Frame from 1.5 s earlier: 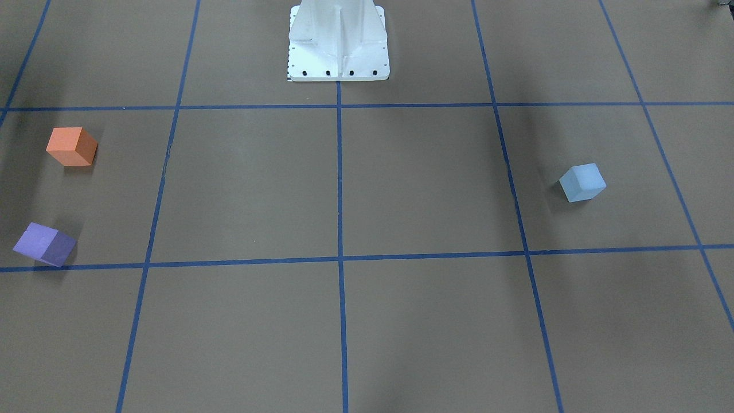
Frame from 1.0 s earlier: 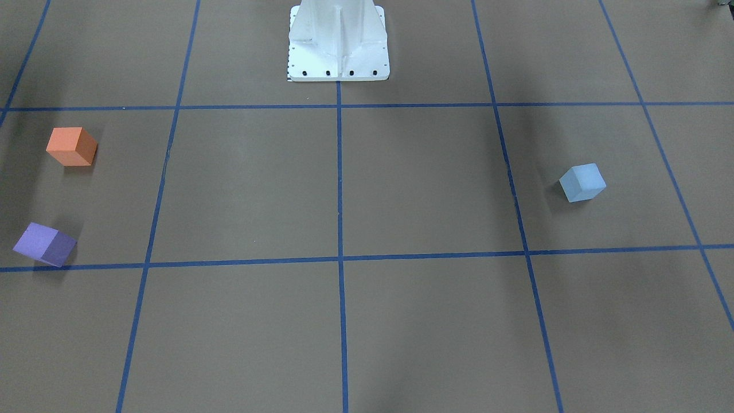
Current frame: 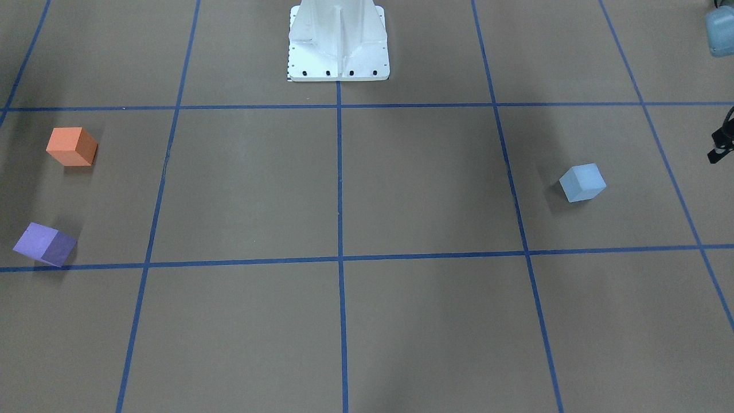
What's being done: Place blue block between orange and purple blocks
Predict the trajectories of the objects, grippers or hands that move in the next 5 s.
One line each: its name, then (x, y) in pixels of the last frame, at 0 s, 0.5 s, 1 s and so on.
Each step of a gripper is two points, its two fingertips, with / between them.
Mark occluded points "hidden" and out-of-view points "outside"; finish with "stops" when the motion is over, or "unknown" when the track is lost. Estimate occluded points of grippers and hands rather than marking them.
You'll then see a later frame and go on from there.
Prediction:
light blue block: (583, 182) (583, 182) (583, 182) (583, 182) (583, 182) (582, 182) (574, 180) (521, 175) (406, 167) (381, 180) (356, 193)
robot's left gripper: outside/(712, 161) (663, 155)/(622, 161) (614, 156)/(577, 165) (610, 168)/(574, 175) (605, 173)/(569, 180) (595, 177)/(561, 184) (581, 178)/(560, 182) (534, 169)/(512, 172) (418, 162)/(394, 162) (356, 188)/(332, 188) (351, 201)/(328, 200)

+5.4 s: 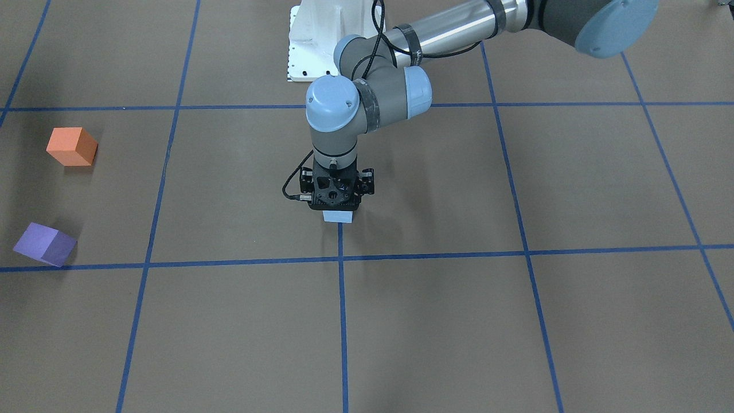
light blue block: (338, 203) (338, 203) (338, 203) (338, 203) (338, 203) (338, 203) (338, 203) (337, 201) (334, 198) (225, 176) (95, 152)
robot's left gripper: (356, 198)/(320, 197) (362, 194)/(320, 193) (441, 180)/(394, 176) (605, 175)/(553, 169) outside/(701, 174) outside outside stops
robot's right gripper: outside outside (55, 125)/outside (237, 129)/(183, 131) (317, 162)/(271, 164) (351, 185)/(309, 187) (357, 200)/(316, 202) (349, 208)/(317, 209) (342, 199)/(317, 198) (244, 161)/(214, 161) (109, 152)/(76, 153)

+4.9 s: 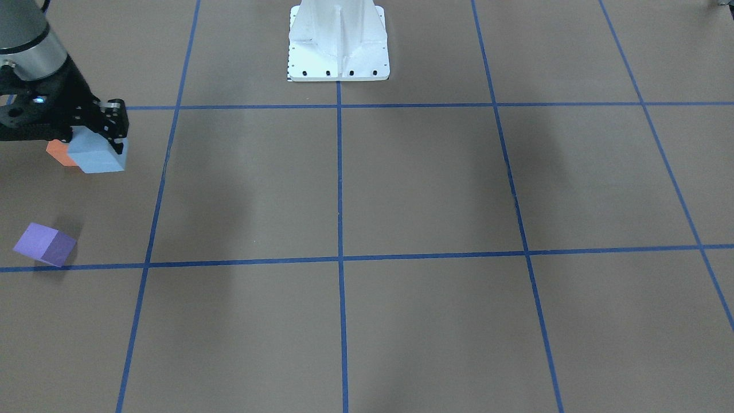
light blue block: (97, 150) (72, 166) (46, 182) (42, 190) (56, 191) (69, 191) (66, 189) stops
robot's right gripper: (120, 151)/(87, 152) (63, 169)/(32, 171) (53, 188)/(25, 189) (58, 189)/(31, 189) (75, 188)/(48, 189) (86, 192)/(60, 193) (82, 188)/(56, 189) (82, 187)/(46, 188) (70, 188)/(25, 189) outside outside

